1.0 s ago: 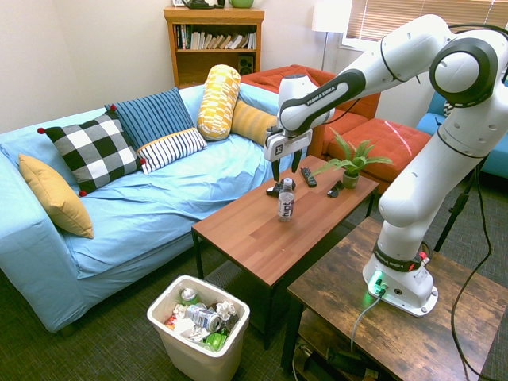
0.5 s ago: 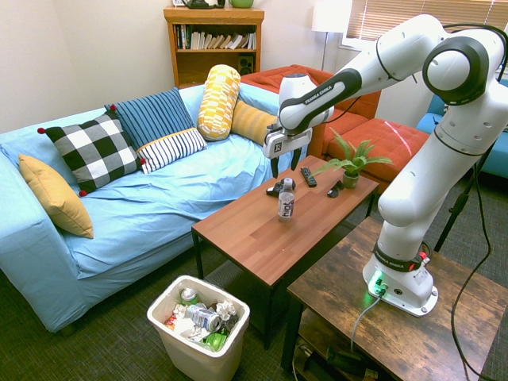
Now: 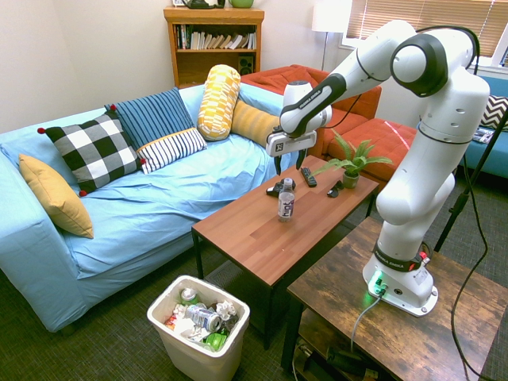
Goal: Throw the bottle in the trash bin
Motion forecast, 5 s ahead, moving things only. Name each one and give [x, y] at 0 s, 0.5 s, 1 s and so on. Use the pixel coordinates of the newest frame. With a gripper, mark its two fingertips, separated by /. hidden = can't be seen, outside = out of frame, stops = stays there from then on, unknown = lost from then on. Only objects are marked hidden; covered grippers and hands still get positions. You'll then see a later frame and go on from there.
clear plastic water bottle: [286, 201] [286, 201] [286, 201] [286, 201] [284, 199] [266, 189] [226, 226] [188, 262] [188, 276] [188, 290] [187, 298]
black two-finger robot gripper: [279, 175]/[298, 169] [278, 186]/[297, 180] [278, 191]/[295, 186] [279, 192]/[293, 188] [280, 188]/[290, 185] [264, 178]/[274, 175] [222, 218]/[233, 213] [183, 255]/[194, 249] [180, 264]/[194, 256] [176, 273]/[194, 264] [174, 279]/[194, 268]

